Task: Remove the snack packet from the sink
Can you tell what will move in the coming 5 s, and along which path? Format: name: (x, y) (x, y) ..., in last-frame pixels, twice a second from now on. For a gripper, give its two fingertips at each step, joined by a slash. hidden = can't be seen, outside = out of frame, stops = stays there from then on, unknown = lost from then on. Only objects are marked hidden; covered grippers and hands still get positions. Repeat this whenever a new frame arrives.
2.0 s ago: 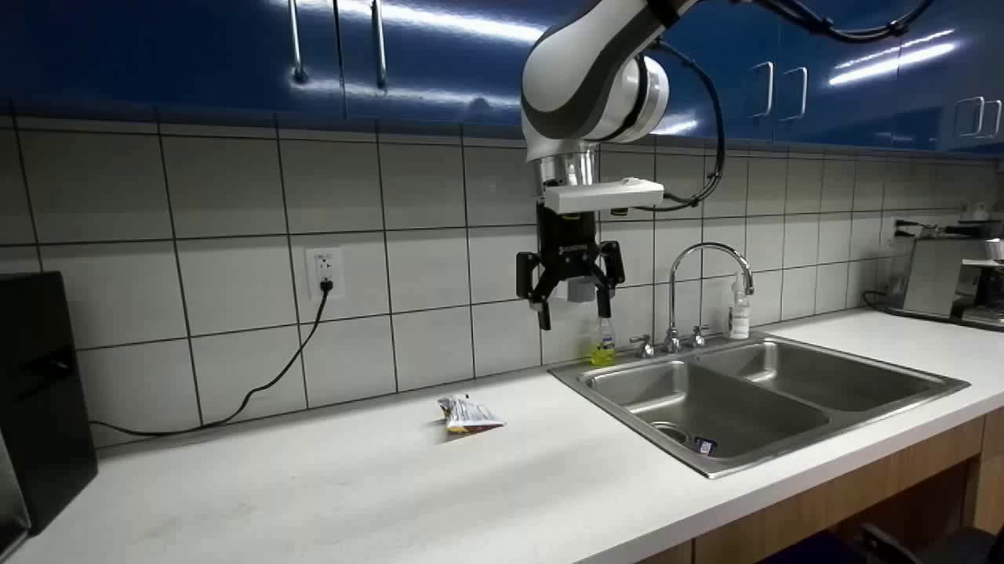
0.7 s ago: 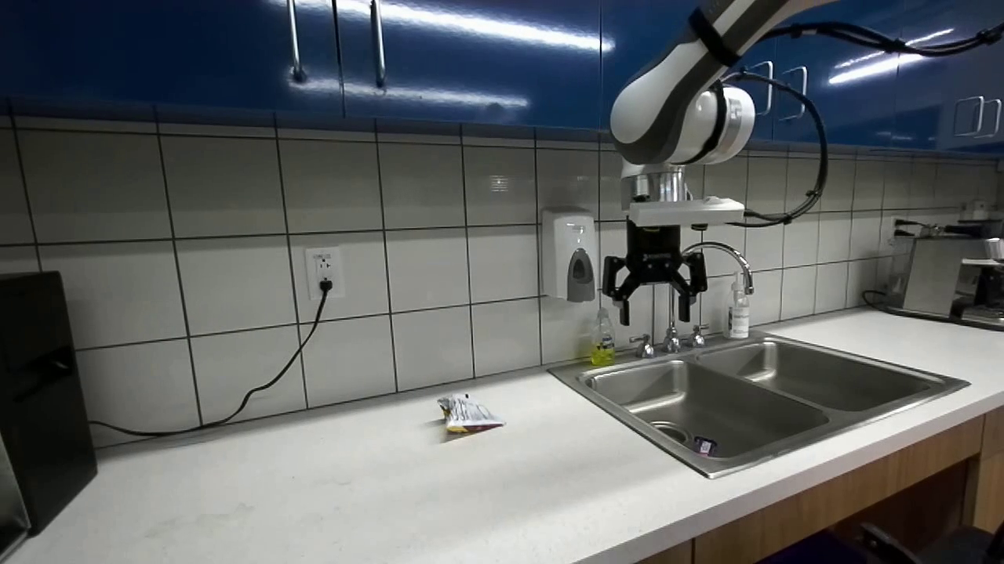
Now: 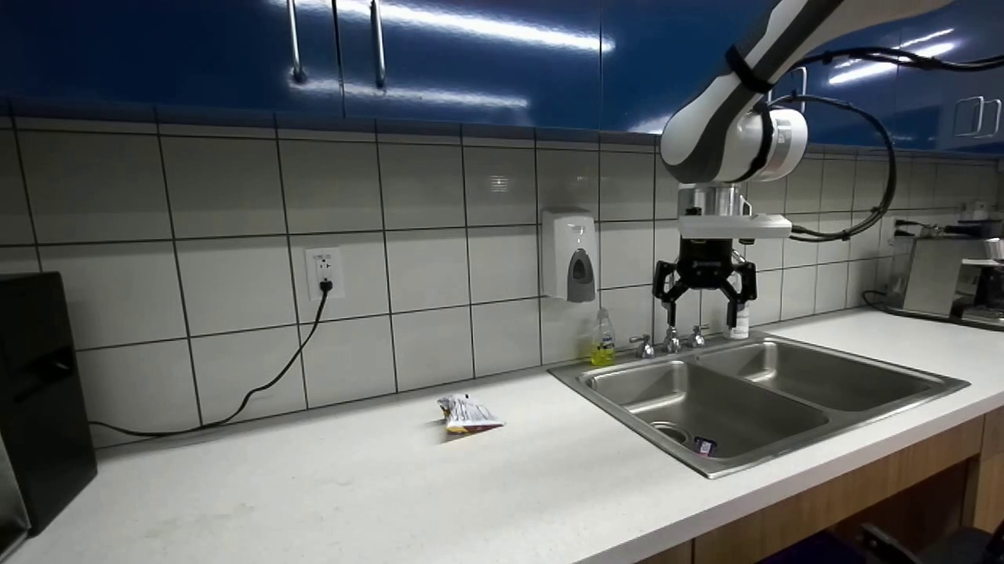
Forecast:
gripper: (728, 325)/(674, 325) (741, 349)/(690, 348) (734, 374)/(688, 375) (736, 393)/(692, 394) (747, 416)/(704, 418) (746, 421)/(704, 424) (743, 423)/(700, 425) (730, 437)/(686, 434) (733, 444)/(688, 439) (729, 447)/(686, 443) (722, 454)/(680, 450)

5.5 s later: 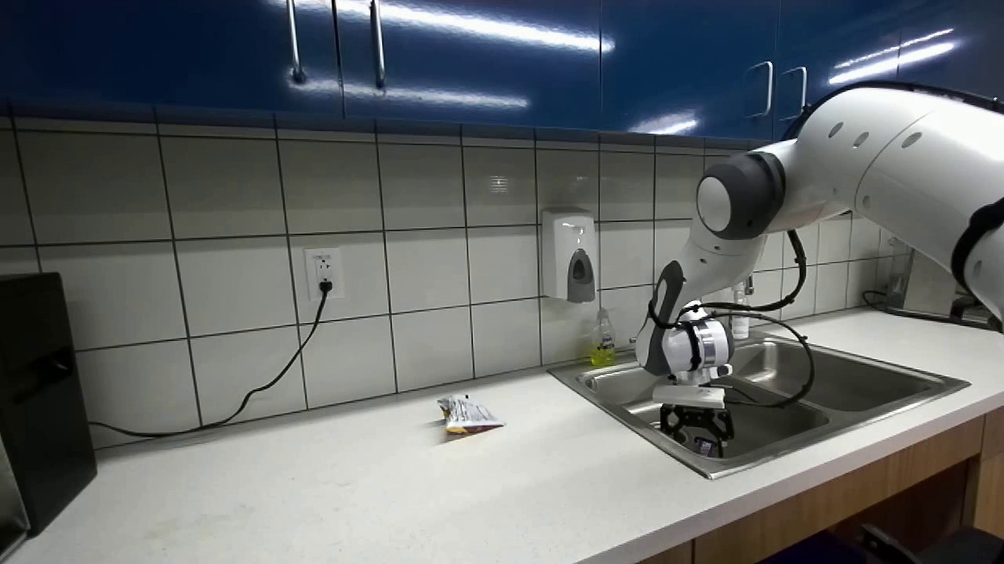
purple snack bar packet: (709, 453) (704, 453) (701, 452) (687, 423) (681, 389) (679, 385) (657, 404) (626, 434) (617, 457) (616, 466) (616, 471)
gripper: (720, 454)/(680, 450) (709, 457)/(691, 455) (708, 456)/(693, 455) (694, 425)/(680, 423) (684, 383)/(669, 384) (690, 376)/(676, 380) (658, 395)/(645, 402) (626, 430)/(616, 440) (614, 452)/(606, 463) (615, 462)/(608, 474) (616, 464)/(607, 477)

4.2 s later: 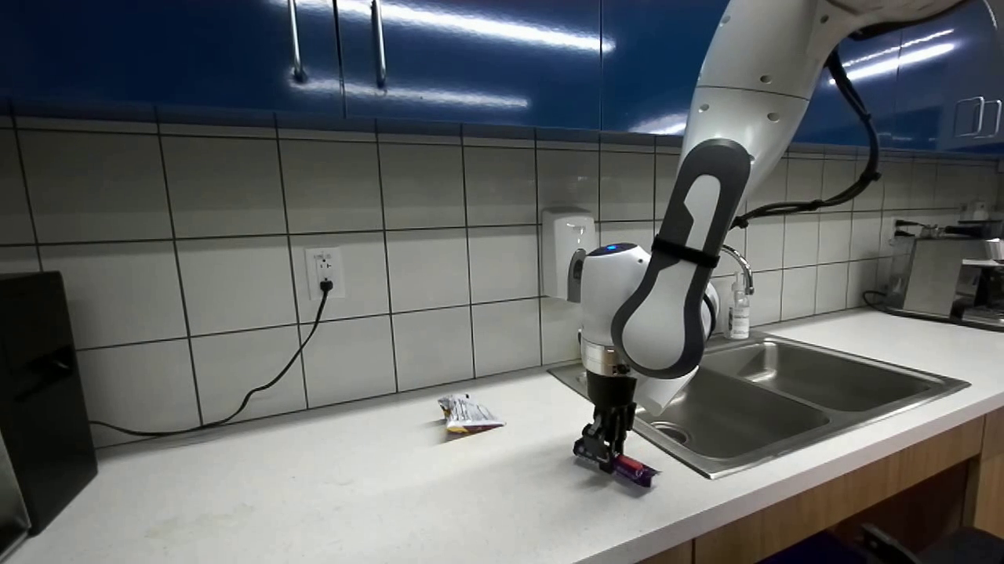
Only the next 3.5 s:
gripper: (614, 457)/(606, 469) (616, 464)/(608, 475) (618, 458)/(604, 479) (621, 445)/(598, 475) (621, 427)/(590, 449) (641, 411)/(602, 427) (674, 415)/(631, 433) (687, 416)/(643, 435)

